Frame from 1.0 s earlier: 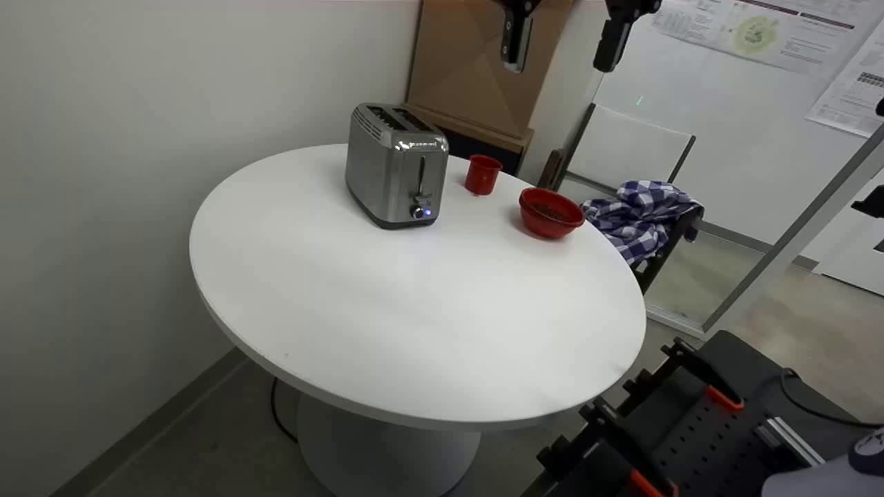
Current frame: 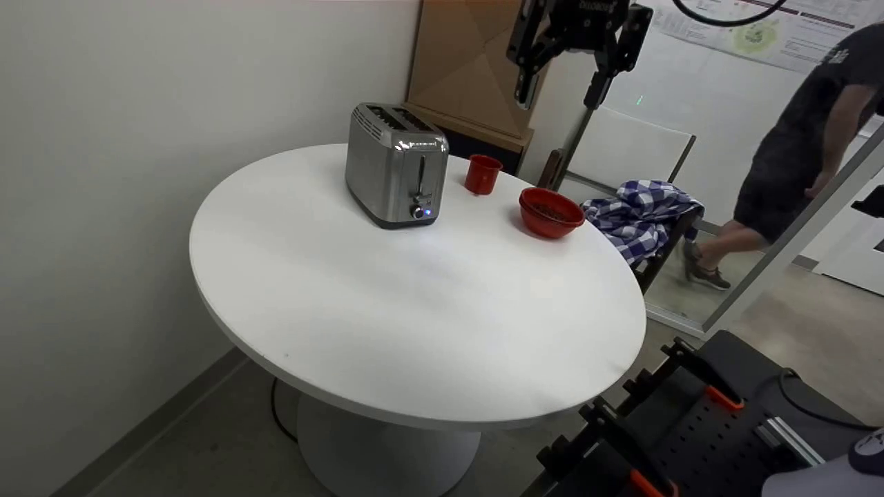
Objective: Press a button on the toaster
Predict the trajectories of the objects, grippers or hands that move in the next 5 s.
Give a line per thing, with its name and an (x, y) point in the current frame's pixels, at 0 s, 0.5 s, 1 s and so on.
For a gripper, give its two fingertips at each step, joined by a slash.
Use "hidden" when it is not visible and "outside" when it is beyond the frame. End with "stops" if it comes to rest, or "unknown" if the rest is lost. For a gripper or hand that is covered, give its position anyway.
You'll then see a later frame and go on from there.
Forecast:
toaster lever: (423, 197) (423, 197) (423, 197) (423, 197) (423, 197) (423, 197) (423, 197) (423, 196) (426, 173) stops
gripper: (586, 105)/(524, 105) (574, 158)/(527, 167) (535, 181)/(496, 196) (516, 191)/(479, 208) (493, 195)/(456, 207) (482, 206)/(445, 218) (470, 213)/(435, 226) (466, 210)/(431, 221) (463, 204)/(429, 214) (471, 226)/(436, 236) (485, 274)/(446, 284)

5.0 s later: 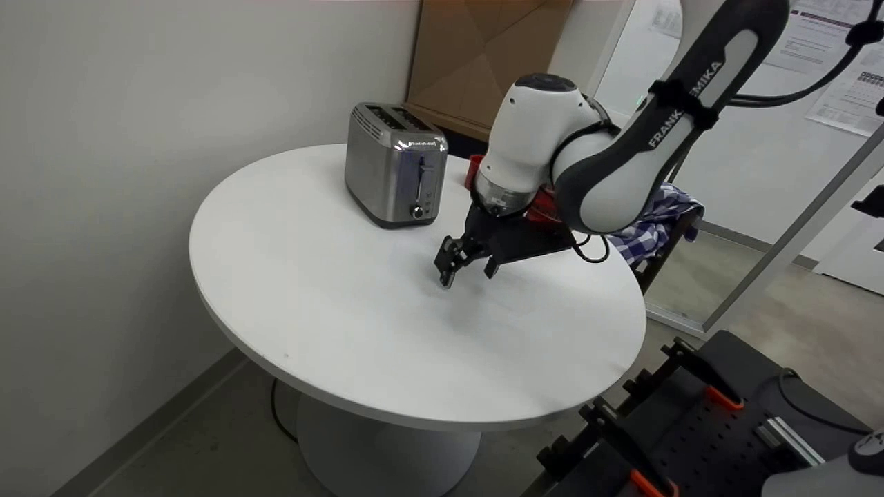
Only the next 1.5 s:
gripper: (485, 274)/(446, 284) (492, 240)/(448, 244) (506, 183)/(459, 187) (514, 156)/(465, 159)

